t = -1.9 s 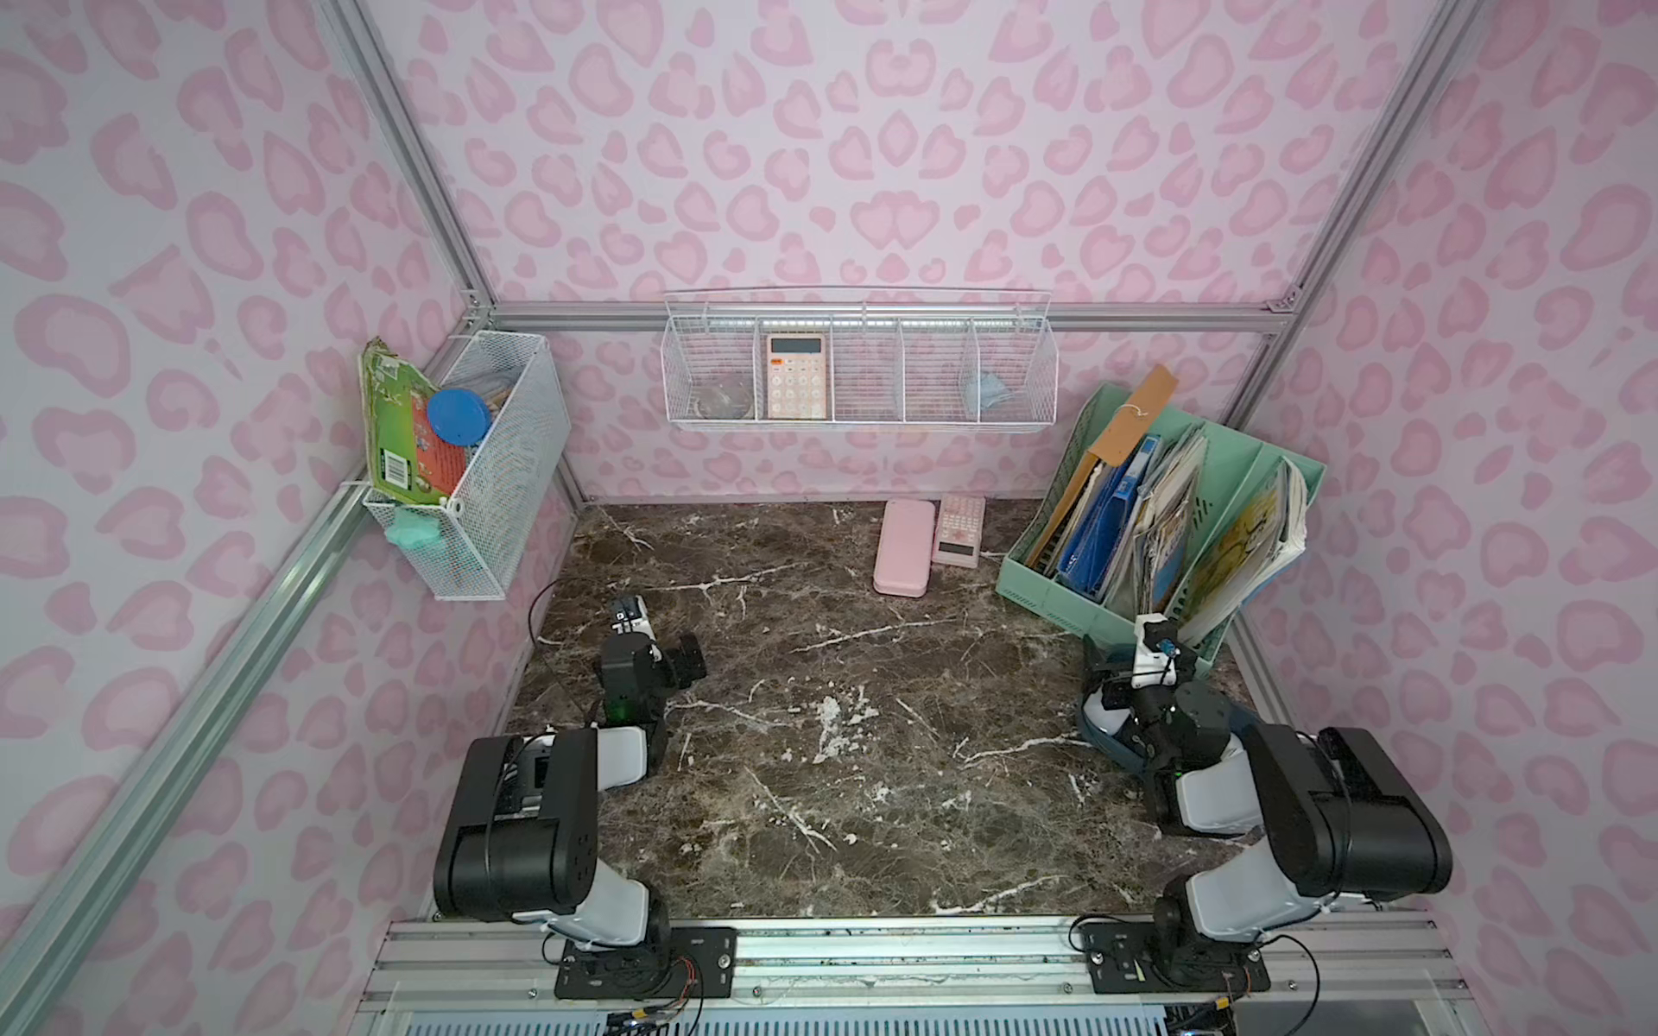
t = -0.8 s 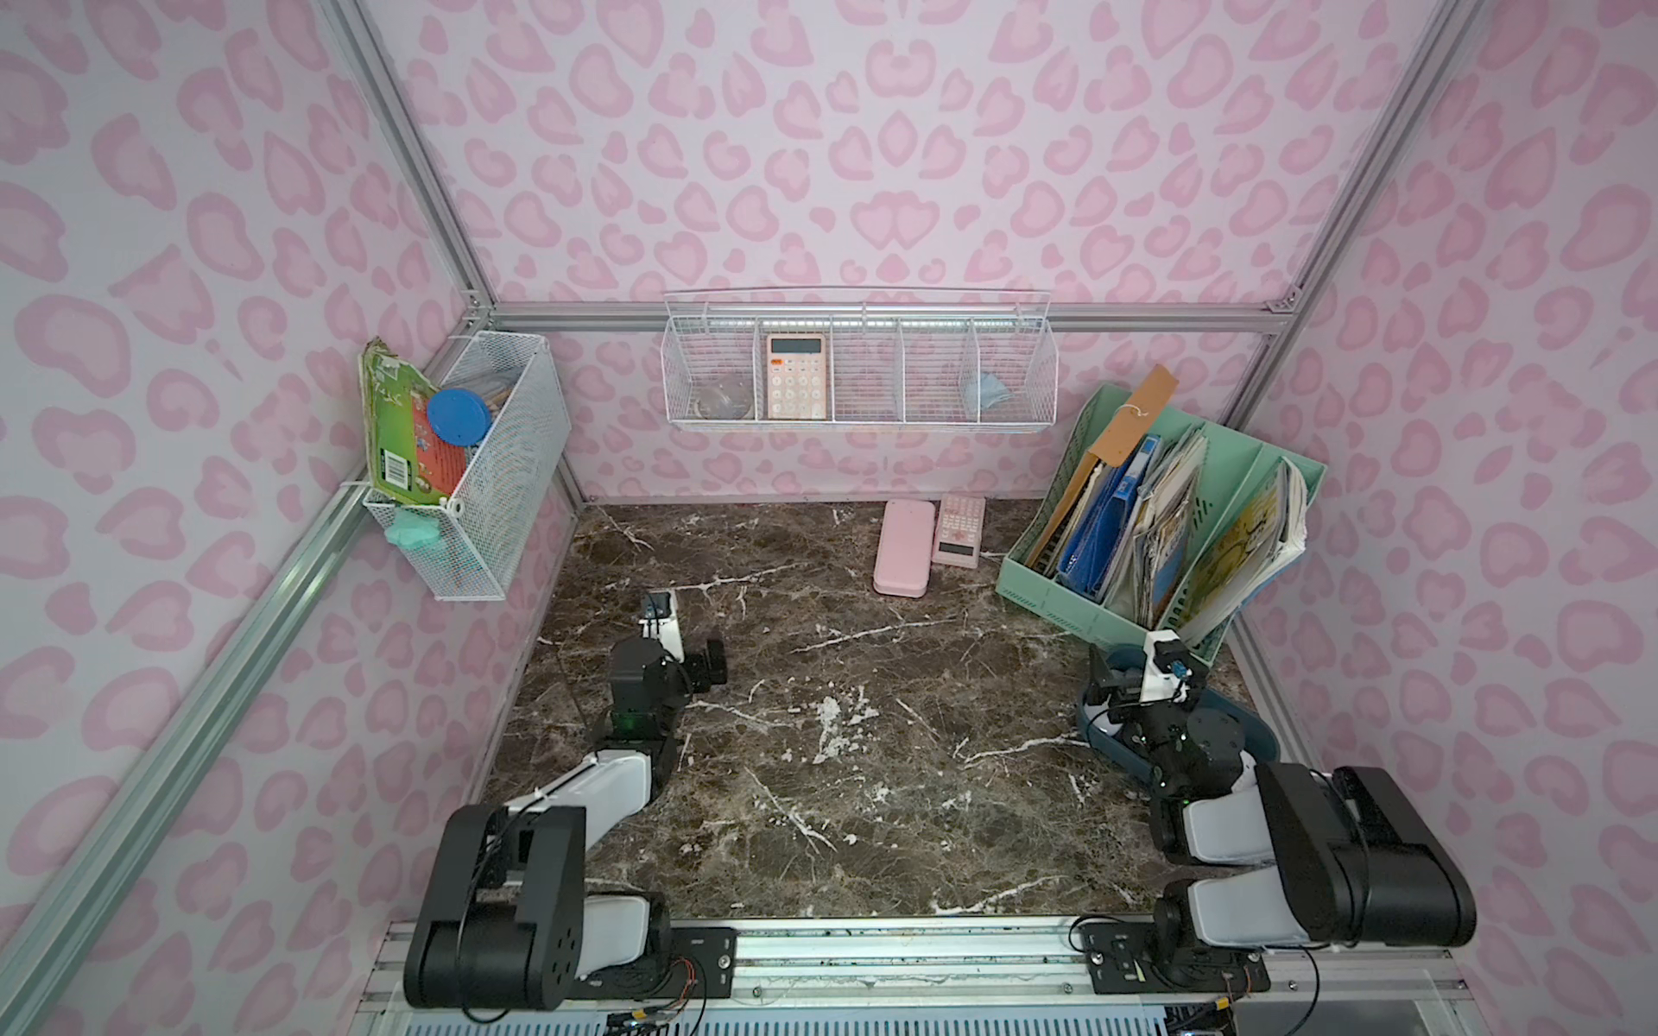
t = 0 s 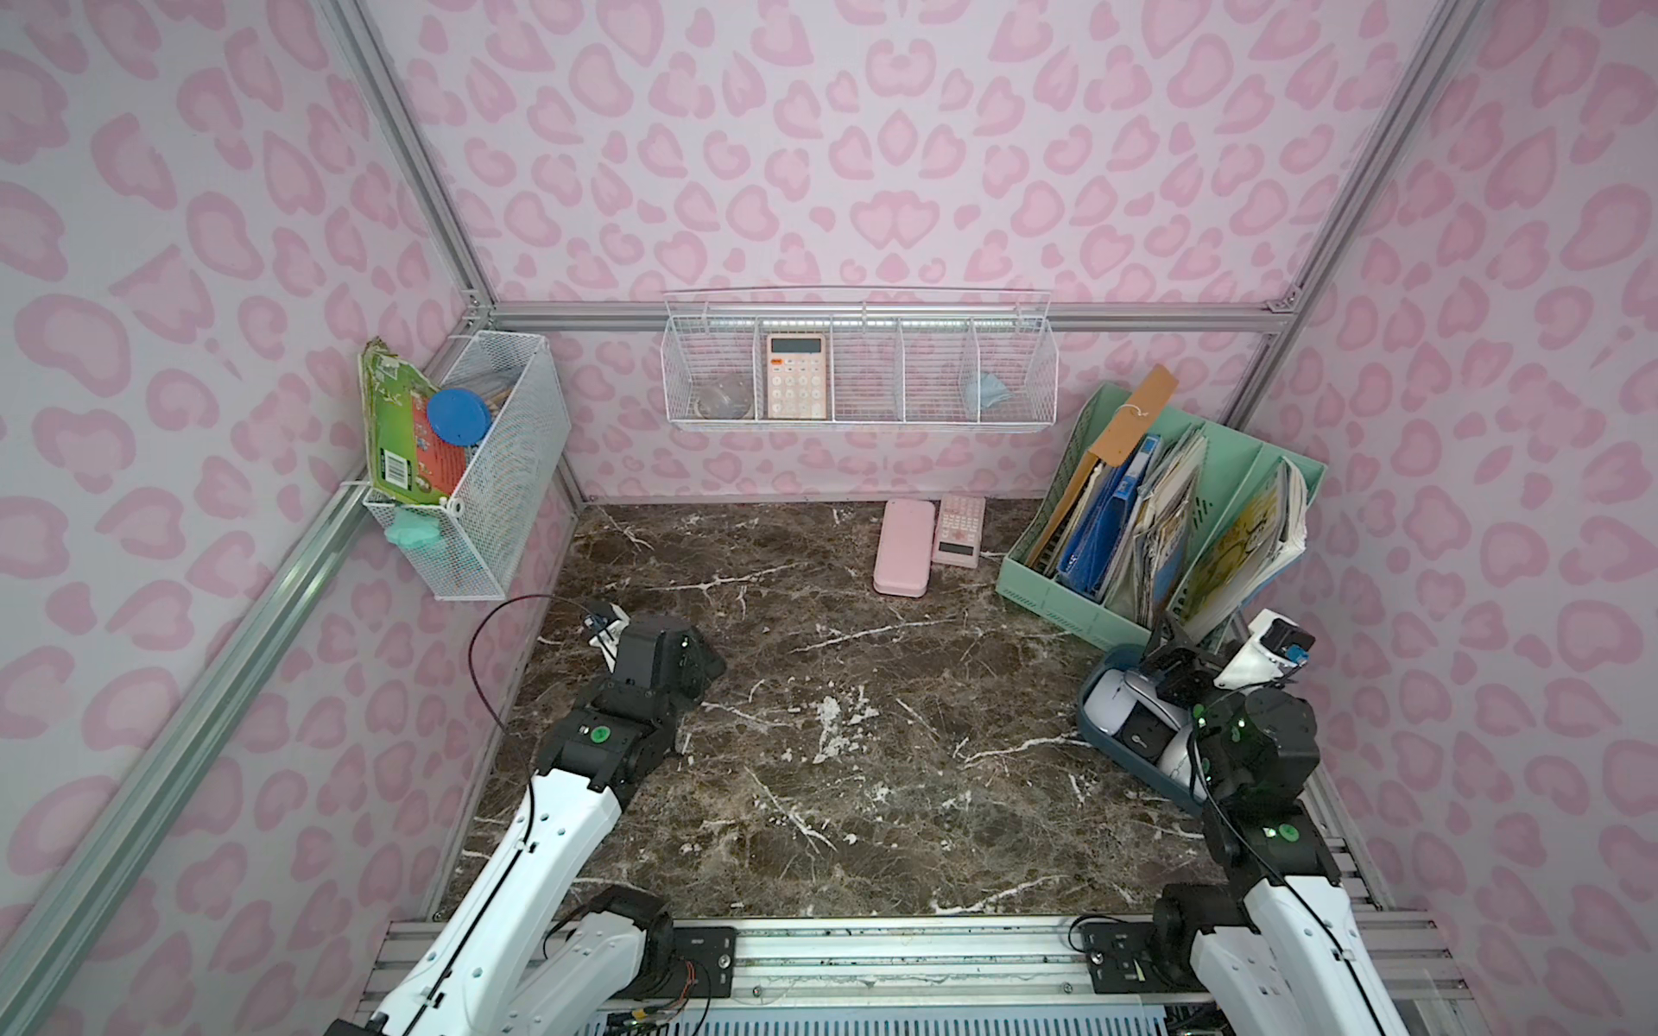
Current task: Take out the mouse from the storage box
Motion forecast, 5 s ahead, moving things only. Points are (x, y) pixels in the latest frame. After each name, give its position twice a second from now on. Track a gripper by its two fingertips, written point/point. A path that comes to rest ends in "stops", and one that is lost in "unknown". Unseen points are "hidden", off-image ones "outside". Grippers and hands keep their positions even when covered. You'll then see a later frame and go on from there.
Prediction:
blue storage box: (1174, 728) (1174, 728) (1184, 717) (1094, 695) (1022, 700) (1018, 702) (1018, 702) (988, 700) (949, 701) (914, 700) (894, 701)
white mouse: hidden hidden hidden hidden hidden (1075, 730) (1075, 730) (1044, 726) (1005, 721) (971, 717) (953, 715)
silver mouse: (1186, 749) hidden hidden (1135, 715) hidden (1039, 715) (1039, 715) (1006, 713) (966, 714) (934, 713) (917, 712)
silver mouse: (1155, 694) hidden hidden (1093, 676) hidden (995, 676) (995, 676) (961, 676) (922, 680) (889, 681) (869, 683)
white mouse: hidden hidden hidden (1133, 705) (1062, 697) (1060, 699) (1060, 699) (1027, 696) (987, 694) (952, 692) (935, 693)
pale grey mouse: (1111, 702) (1111, 702) hidden hidden hidden (957, 694) (960, 694) (929, 699) (889, 706) (854, 709) (835, 711)
black mouse: (1145, 730) hidden hidden hidden hidden (995, 712) (995, 712) (964, 714) (925, 717) (892, 717) (875, 719)
robot's left gripper: (640, 686)/(700, 641) (706, 698)/(765, 667) (734, 704)/(794, 681) (714, 706)/(776, 681) (732, 693)/(795, 671) (857, 673)/(921, 679) (881, 680)/(943, 688) (860, 690)/(913, 695) (820, 705)/(874, 705) (839, 693)/(885, 684) (793, 687)/(846, 672)
robot's right gripper: (1158, 615)/(1225, 642) (1094, 674)/(1154, 698) (1033, 686)/(1088, 697) (940, 701)/(990, 698) (934, 675)/(986, 671) (1070, 674)/(1125, 692) (1085, 696)/(1137, 719) (1061, 698)/(1111, 716) (998, 690)/(1044, 697) (947, 693)/(990, 694) (960, 683)/(1004, 687)

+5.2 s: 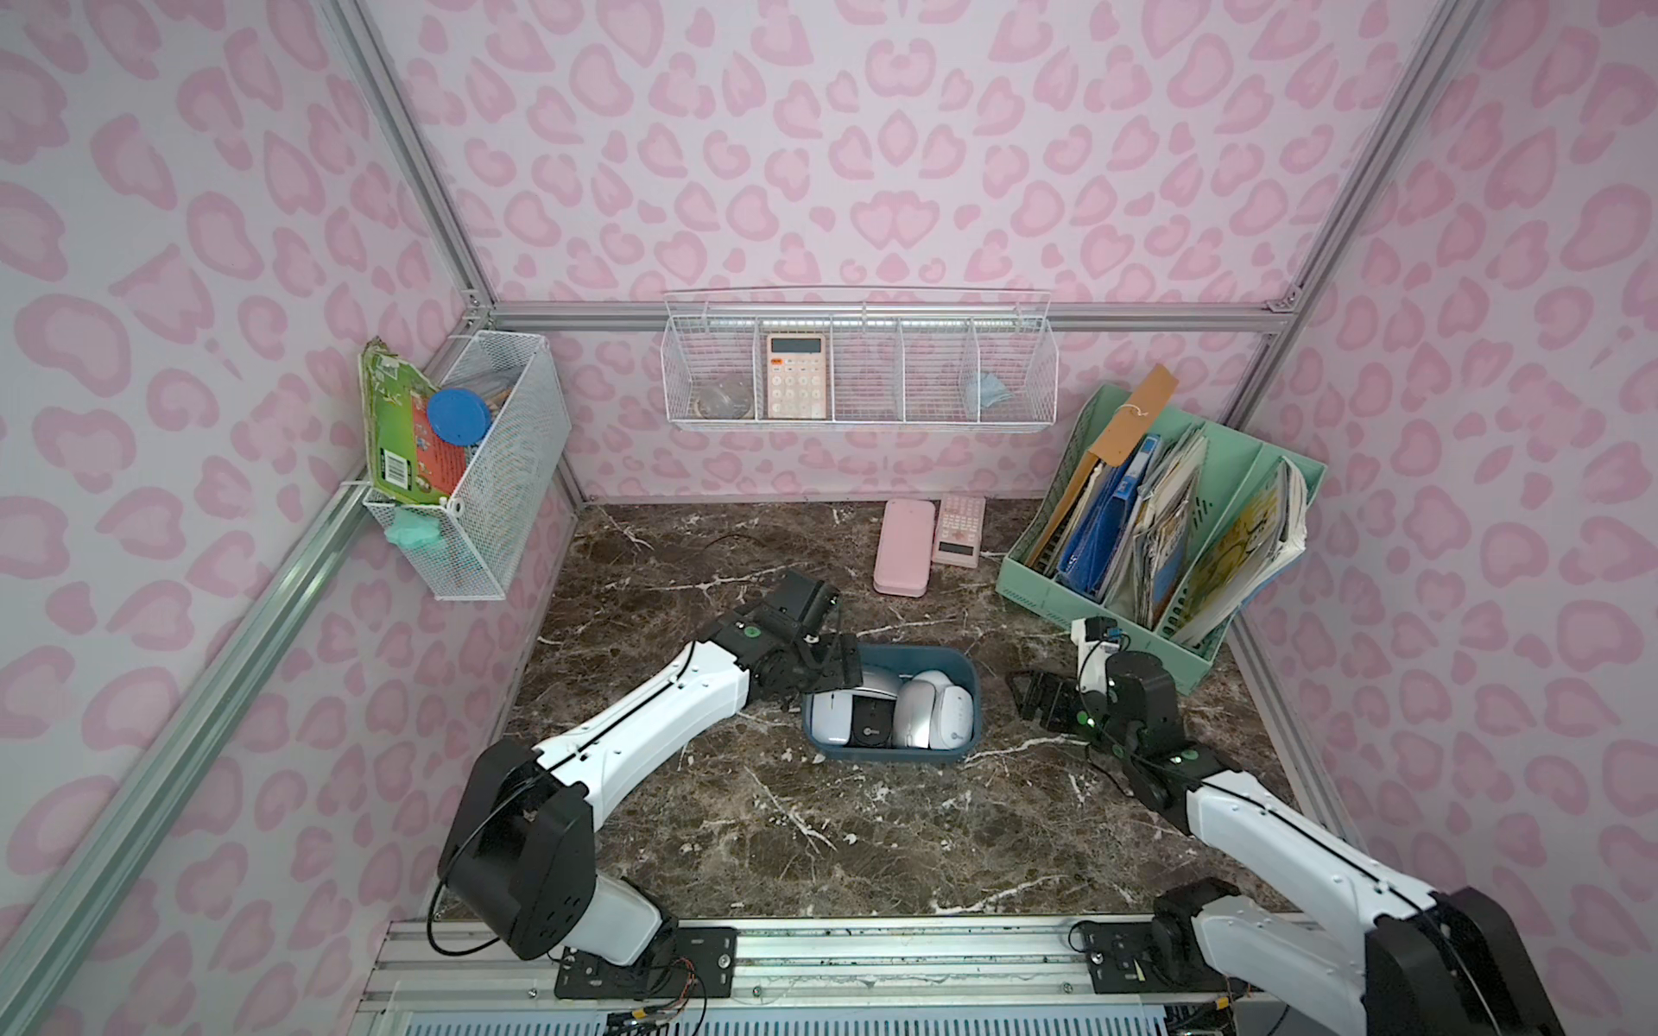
white mouse: (951, 715) (951, 715) (951, 715) (951, 715) (950, 715) (942, 717) (934, 717) (922, 712) (907, 728) (886, 801) (877, 817)
robot's left gripper: (801, 678)/(859, 668) (898, 694)/(950, 700) (921, 713)/(957, 717) (926, 725)/(962, 729) (926, 728)/(972, 733) (933, 728)/(965, 732) (933, 725)/(955, 728) (925, 709)/(947, 709) (910, 726)/(931, 726) (879, 803)/(900, 806) (870, 825)/(892, 827)
robot's right gripper: (1006, 675)/(1052, 683) (1037, 694)/(1085, 701) (1034, 709)/(1082, 715) (1032, 707)/(1080, 714) (1028, 709)/(1075, 716) (1025, 704)/(1072, 711) (1025, 697)/(1072, 705) (1030, 704)/(1077, 711) stops

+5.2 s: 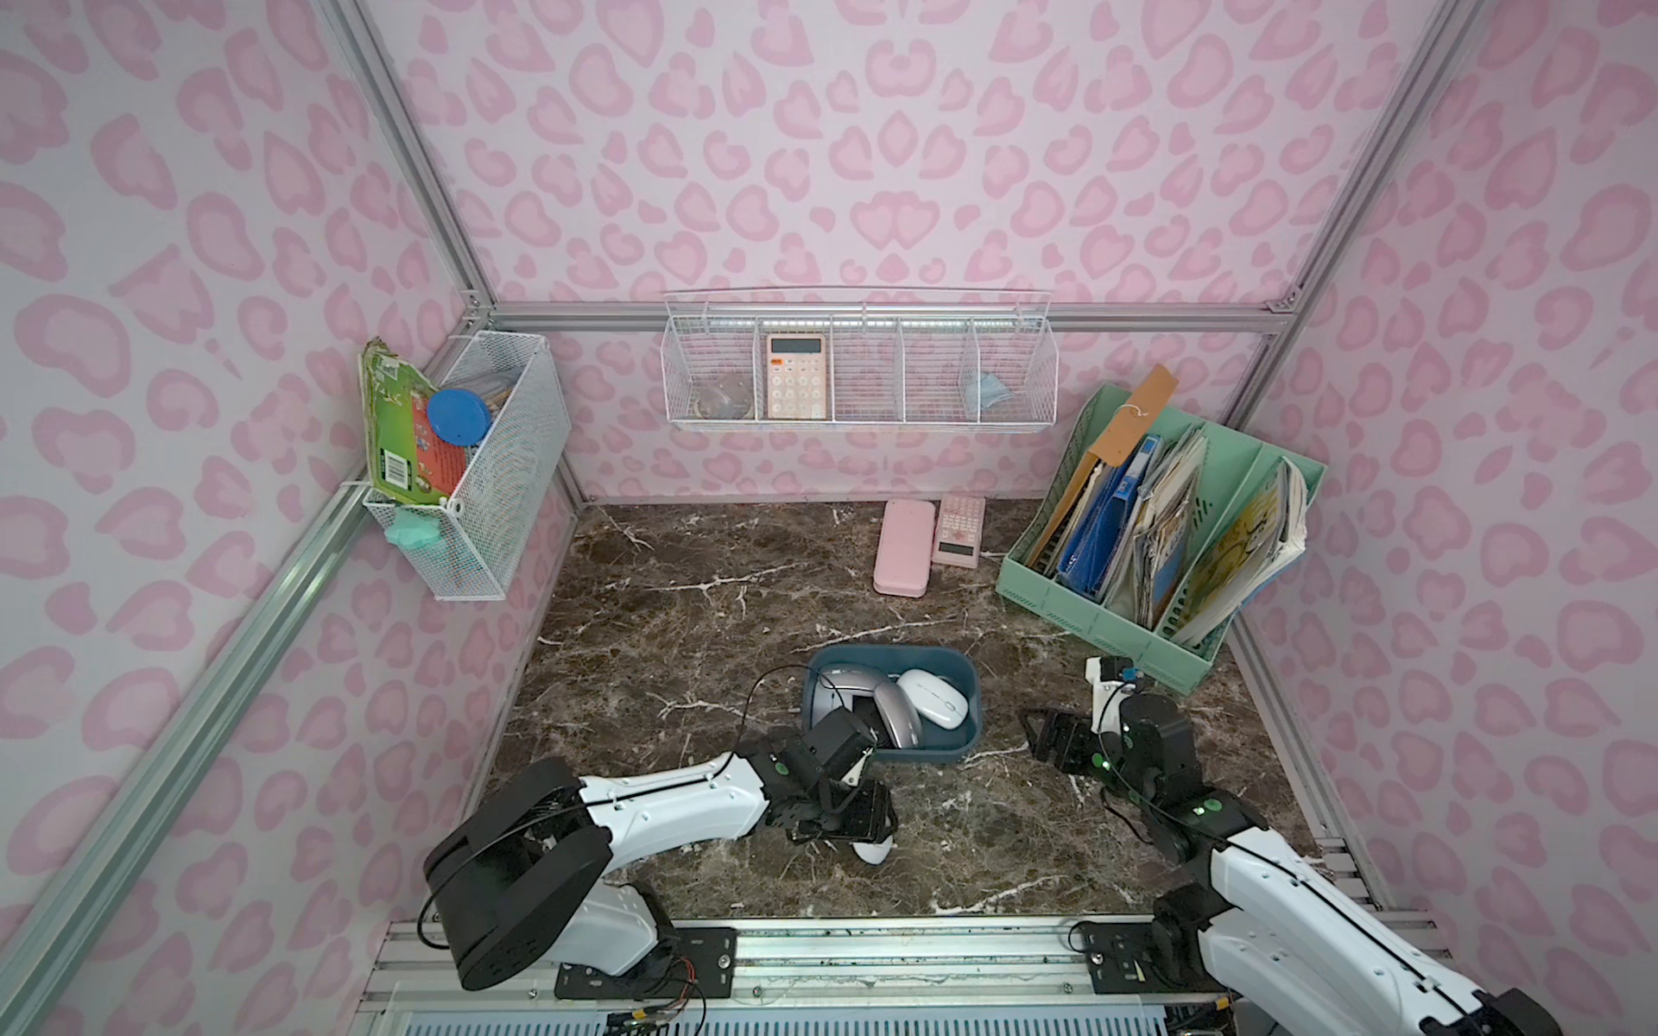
robot's left gripper: (861, 826)/(897, 828) (842, 810)/(893, 813) (732, 731)/(802, 726) (660, 724)/(736, 712) (659, 722)/(734, 709) (654, 722)/(730, 707) (652, 722)/(728, 706) (653, 722)/(729, 707) (651, 723)/(726, 707) (641, 730)/(717, 711) (636, 735)/(712, 714)
robot's right gripper: (1020, 713)/(1067, 720) (1017, 713)/(1064, 720) (972, 710)/(1022, 707) (880, 710)/(933, 693) (870, 718)/(915, 700) (875, 722)/(910, 708) (888, 710)/(906, 703) (889, 706)/(904, 699) (898, 697)/(915, 689) (916, 767)/(934, 757) (944, 804)/(962, 796)

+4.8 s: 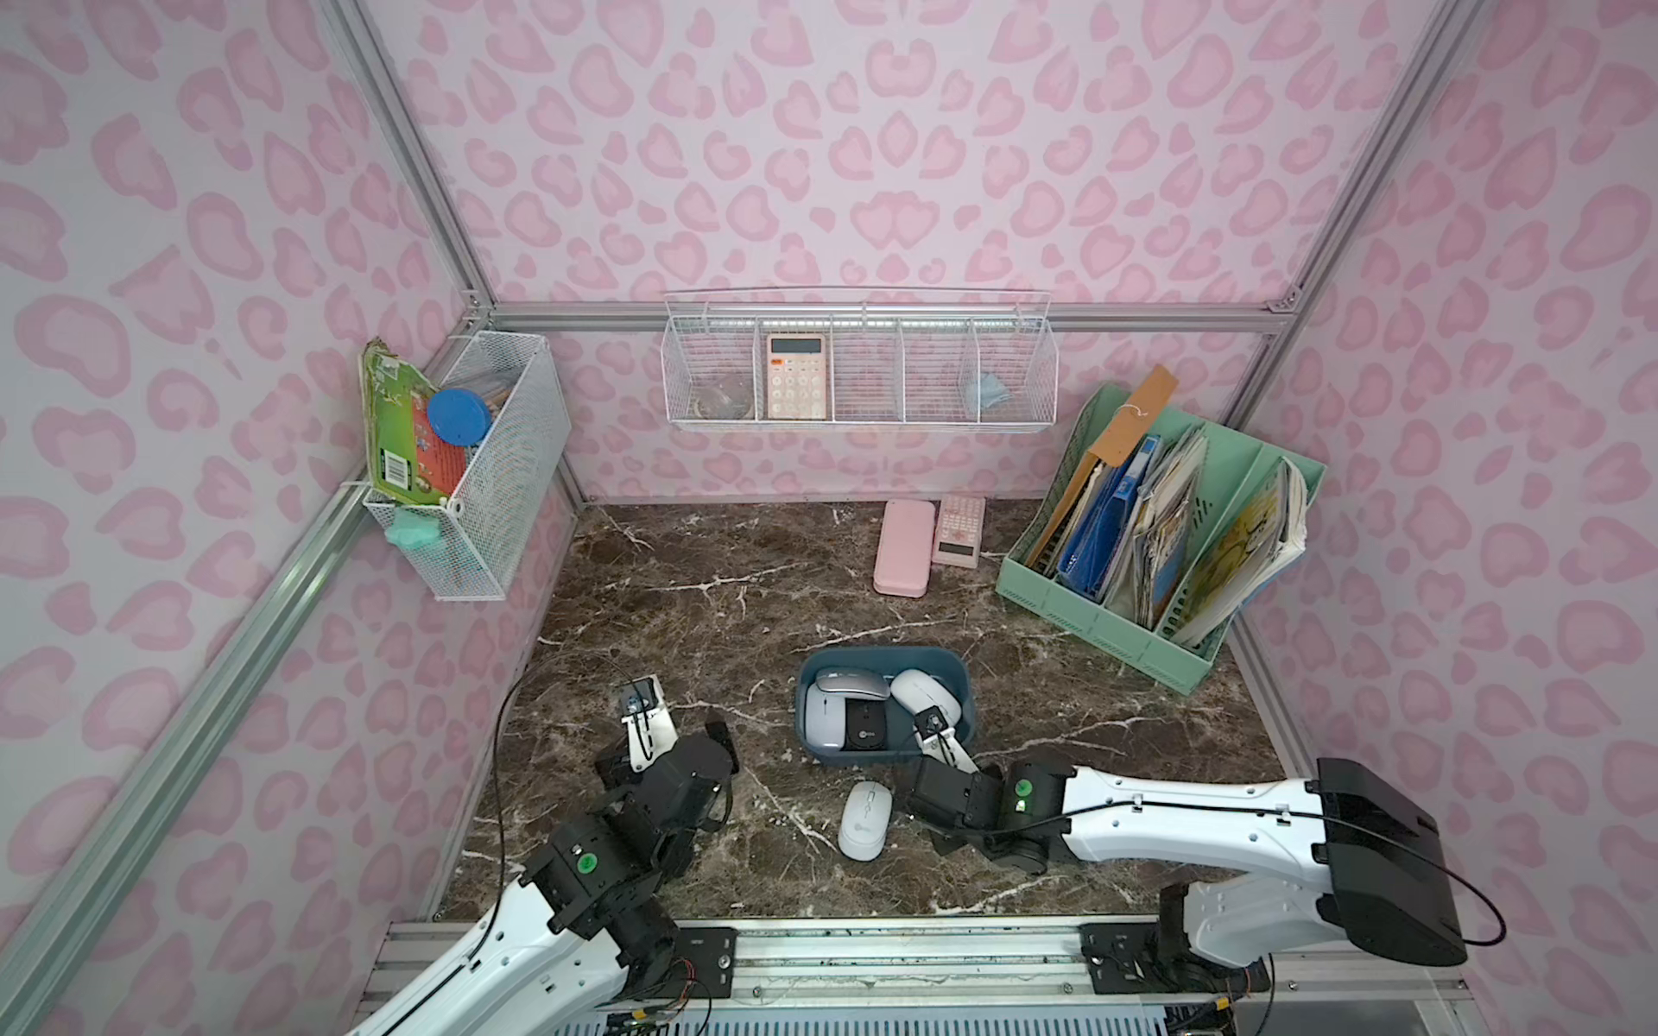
robot's left gripper: (637, 733)/(713, 712) (636, 736)/(712, 715) (636, 735)/(713, 714) (638, 734)/(715, 713) (655, 729)/(730, 713) (736, 714)/(804, 697) (812, 701)/(871, 676) (833, 709)/(880, 680) (850, 703)/(886, 678) (858, 693)/(885, 675) (865, 682)/(883, 671)
robot's right gripper: (934, 797)/(952, 789) (952, 807)/(970, 800) (928, 806)/(954, 793) (903, 811)/(936, 793) (948, 757)/(986, 744) (973, 735)/(1017, 725) (1006, 717)/(1050, 710) (1009, 728)/(1052, 721) stops

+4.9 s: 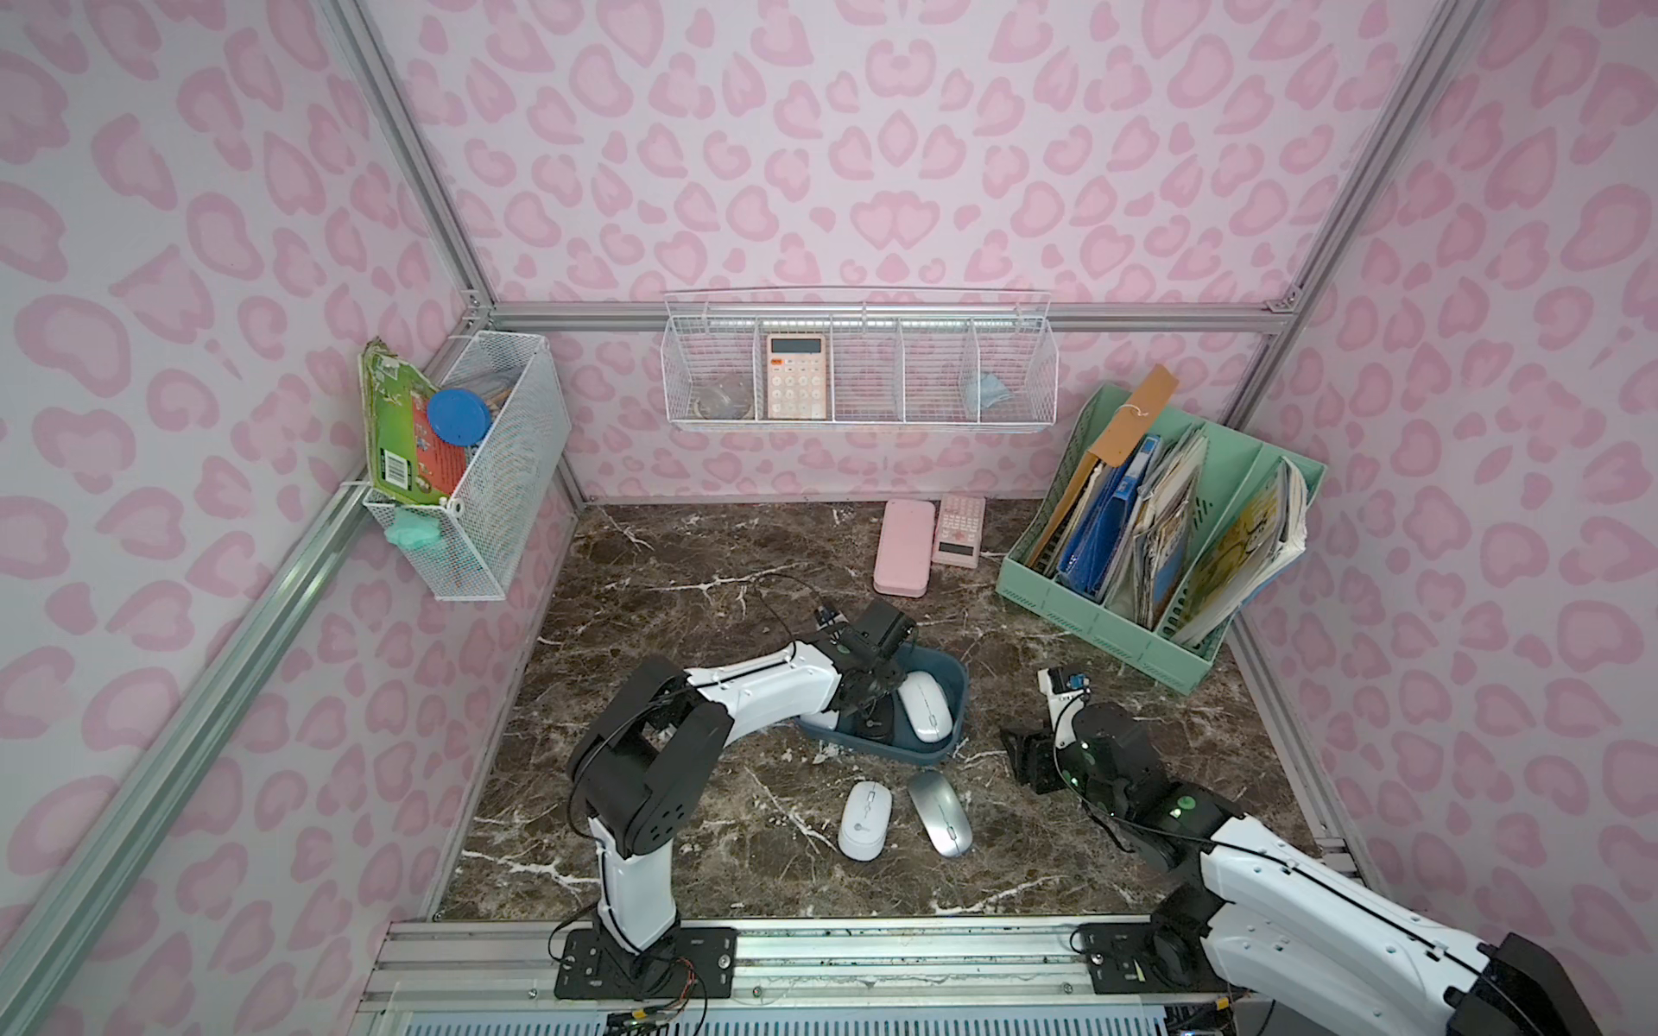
silver mouse: hidden hidden hidden hidden hidden hidden (804, 743) (793, 801) (800, 822) stops
robot's left gripper: (865, 684)/(884, 672) (857, 684)/(887, 668) (856, 679)/(881, 665) (865, 674)/(880, 665) (869, 672)/(884, 664) (852, 689)/(867, 681) (805, 758)/(822, 752) (800, 831)/(816, 825) (804, 844)/(820, 838) (793, 847)/(816, 837) (756, 829)/(796, 814)
robot's right gripper: (1001, 733)/(1043, 724) (1002, 733)/(1043, 724) (1001, 735)/(1043, 726) (1001, 734)/(1043, 725) (1001, 734)/(1043, 725) (998, 729)/(1040, 721) (981, 732)/(1022, 722) (952, 729)/(993, 717) (941, 732)/(982, 719) stops

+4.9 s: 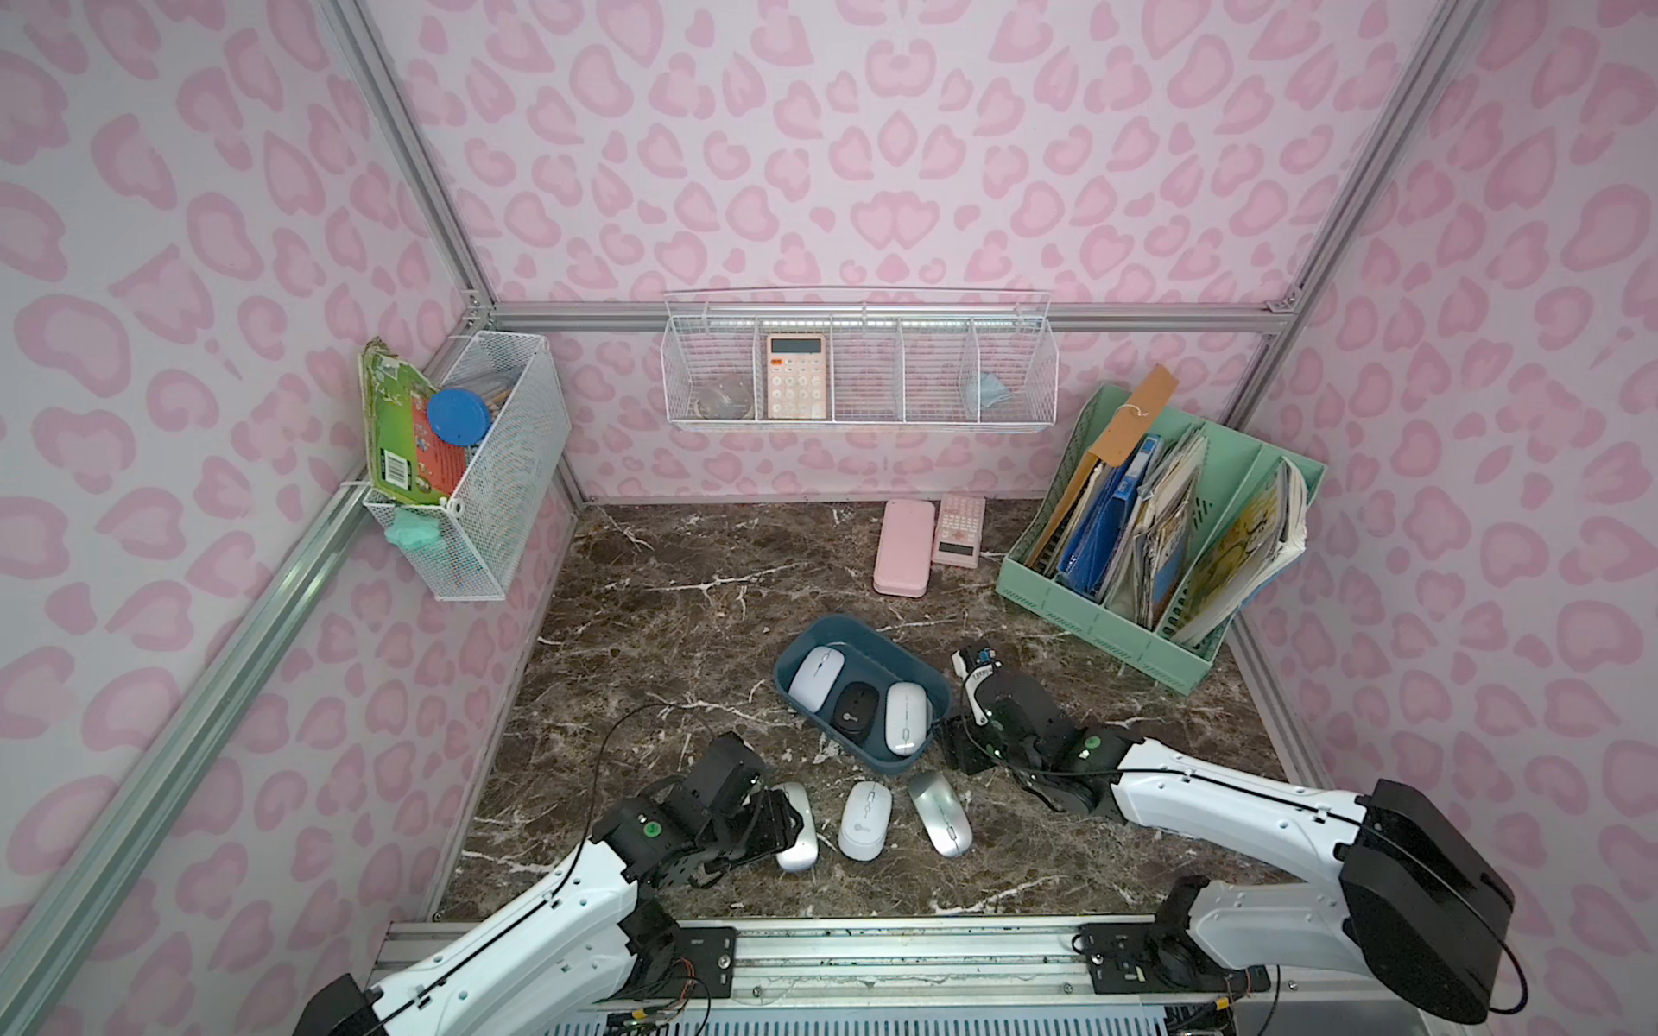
robot's left gripper: (764, 838)/(802, 824) (710, 772)/(761, 755) (672, 753)/(732, 739) stops
robot's right gripper: (932, 727)/(974, 712) (918, 724)/(961, 706) (890, 717)/(936, 700) (879, 720)/(924, 703) (886, 720)/(931, 704) (901, 719)/(949, 702) (898, 723)/(942, 708) (890, 721)/(932, 707) (890, 721)/(929, 708) (885, 707)/(923, 693) (887, 686)/(927, 672)

